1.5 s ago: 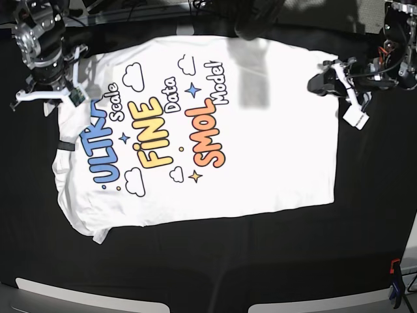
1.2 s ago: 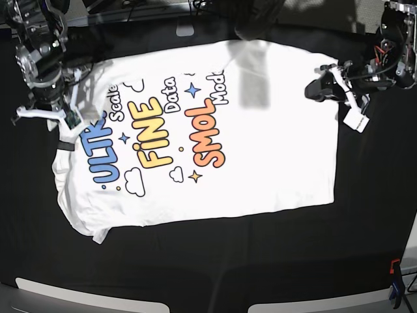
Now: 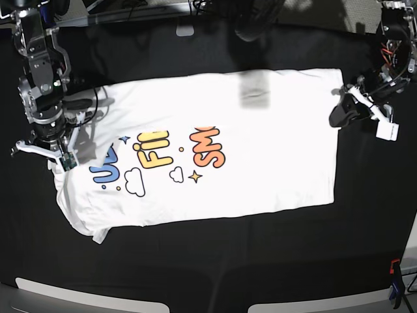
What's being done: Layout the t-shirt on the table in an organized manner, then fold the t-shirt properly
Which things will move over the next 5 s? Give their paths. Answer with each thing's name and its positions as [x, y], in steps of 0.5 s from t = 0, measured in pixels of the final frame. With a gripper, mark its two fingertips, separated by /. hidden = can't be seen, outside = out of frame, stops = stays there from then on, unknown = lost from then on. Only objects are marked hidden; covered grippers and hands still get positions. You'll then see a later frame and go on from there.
robot's left gripper: [334, 123]/[334, 123] [336, 124]/[332, 123] [351, 137]/[341, 133] [341, 116]/[330, 107] [335, 57]/[325, 49] [346, 70]/[335, 62] [317, 66]/[309, 56] [317, 67]/[309, 56] [317, 84]/[308, 74] [321, 84]/[313, 74] [323, 80]/[312, 67]
robot's right gripper: [61, 163]/[60, 163] [64, 156]/[53, 162] [65, 155]/[48, 164] [70, 167]/[50, 177] [90, 86]/[74, 100] [82, 71]/[68, 86] [79, 81]/[70, 96] [80, 85]/[72, 101] [77, 94]/[77, 94] stops

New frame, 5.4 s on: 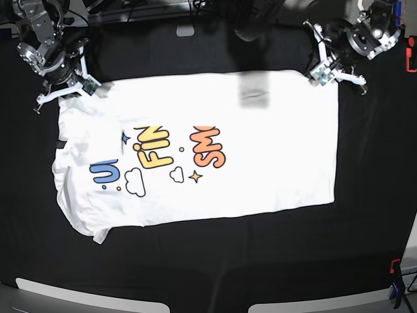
white printed t-shirt: [194, 147] [197, 132] [201, 114] [202, 111] stops
robot's left gripper: [318, 72]/[317, 71] [336, 75]/[335, 74] [339, 50]/[338, 49] [345, 52]/[334, 38] [359, 73]/[341, 54] [349, 173]/[325, 158] [364, 178]/[348, 179] [332, 167]/[319, 169] [317, 164]/[317, 164] [316, 169]/[316, 169] [316, 169]/[316, 169]
robot's right gripper: [77, 94]/[76, 94] [74, 79]/[73, 80] [71, 43]/[71, 44] [67, 42]/[62, 48] [72, 61]/[60, 74] [74, 141]/[57, 149] [79, 157]/[61, 164] [79, 157]/[61, 164] [84, 172]/[65, 177] [89, 220]/[75, 221] [97, 203]/[84, 205]

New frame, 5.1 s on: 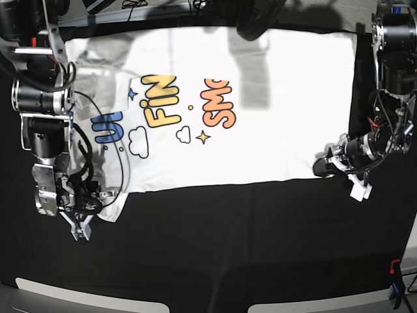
white printed t-shirt: [202, 111] [201, 112] [200, 106] [198, 100] [196, 97] stops
robot's left gripper: [316, 169]/[316, 169] [316, 170]/[316, 170] [313, 187]/[313, 187] [310, 147]/[310, 147] [319, 116]/[319, 116] [324, 105]/[307, 89] [319, 113]/[302, 95] [353, 146]/[330, 134] [353, 134]/[330, 121] [363, 135]/[340, 129] [367, 102]/[351, 99]
robot's right gripper: [100, 200]/[92, 201] [91, 213]/[90, 213] [85, 232]/[85, 232] [80, 177]/[79, 177] [55, 146]/[55, 146] [65, 125]/[50, 130] [10, 166]/outside [43, 170]/[28, 173] [87, 128]/[72, 130] [10, 149]/outside [16, 148]/[2, 145]

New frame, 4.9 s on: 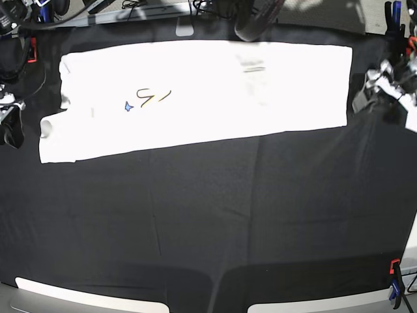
white printed t-shirt: [195, 96] [195, 96] [195, 96] [203, 100] [215, 103] [216, 103] [196, 102] [194, 101] [194, 101] [196, 101] [201, 104]
robot's left gripper: [373, 110]/[356, 108] [357, 87]/[344, 89] [337, 83]/[326, 86] [325, 86]/[324, 86] [364, 111]/[363, 111] [341, 127]/[340, 127] [259, 121]/[257, 121] [243, 111]/[230, 105] [237, 115]/[225, 108] stops
robot's right gripper: [16, 148]/[2, 145] [16, 148]/[2, 146] [16, 150]/[2, 148] [16, 150]/[2, 148] [16, 150]/[2, 148] [16, 150]/[2, 148] [16, 150]/[2, 148] [16, 150]/[2, 148] [28, 139]/[15, 136] [109, 122]/[98, 121] [130, 124]/[128, 124]

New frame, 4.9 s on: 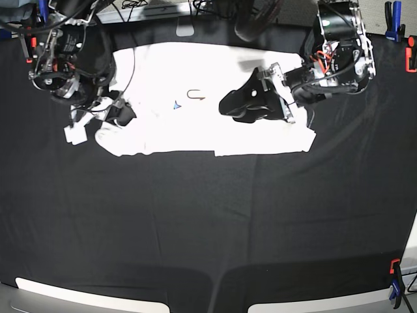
white printed t-shirt: [203, 101] [194, 114] [185, 127] [187, 130] [196, 127] [199, 126] [199, 126] [200, 126] [199, 125] [198, 123] [196, 121]
robot's left gripper: [237, 115]/[225, 108] [237, 115]/[225, 107] [237, 115]/[225, 107] [237, 115]/[225, 107] [237, 115]/[225, 108] [257, 110]/[245, 102] [257, 112]/[245, 103] [257, 111]/[246, 103] [259, 113]/[247, 104] [205, 74]/[194, 60] [239, 93]/[224, 81]
robot's right gripper: [131, 123]/[126, 122] [86, 150]/[84, 149] [109, 174]/[107, 174] [182, 172]/[179, 172] [223, 142]/[214, 147] [216, 194]/[201, 202] [169, 131]/[154, 137] [212, 101]/[200, 107] [251, 122]/[239, 132] [174, 213]/[161, 216] [182, 168]/[172, 170]

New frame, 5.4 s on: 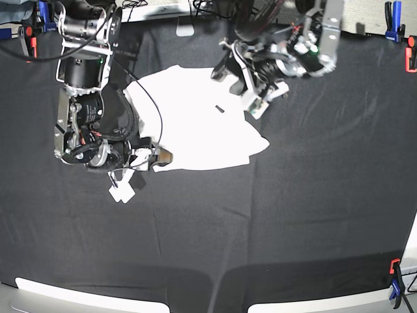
white printed t-shirt: [195, 119] [196, 121] [197, 124] [198, 126] [196, 125] [200, 129] stops
robot's left gripper: [233, 92]/[218, 81] [245, 118]/[230, 109] [269, 152]/[253, 143] [247, 159]/[232, 152] [236, 168]/[221, 160] [233, 211]/[218, 201] [270, 210]/[261, 203] [316, 113]/[305, 105] outside outside outside
robot's right gripper: [168, 161]/[159, 162] [161, 162]/[152, 163] [157, 126]/[147, 129] [171, 93]/[162, 98] [221, 62]/[213, 71] [242, 80]/[233, 92] [180, 103]/[168, 112] [128, 53]/[114, 60] outside outside outside

